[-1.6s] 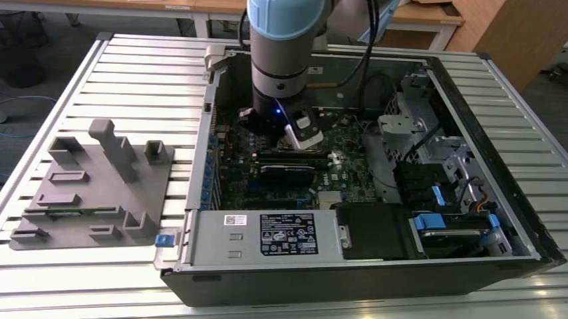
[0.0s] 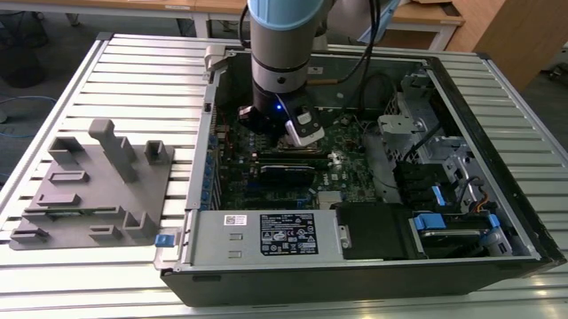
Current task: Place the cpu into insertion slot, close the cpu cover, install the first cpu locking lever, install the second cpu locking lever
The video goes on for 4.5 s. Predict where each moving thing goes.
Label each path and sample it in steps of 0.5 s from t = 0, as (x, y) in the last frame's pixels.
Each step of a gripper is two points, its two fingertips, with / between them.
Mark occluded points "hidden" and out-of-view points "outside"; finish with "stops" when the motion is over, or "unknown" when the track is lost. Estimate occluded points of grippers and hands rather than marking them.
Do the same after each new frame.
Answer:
gripper: (275, 149)/(275, 149) (276, 150)/(275, 150) (281, 149)/(281, 149) (288, 149)/(288, 149) (293, 147)/(293, 147) (296, 144)/(296, 144) (297, 142)/(297, 142) stops

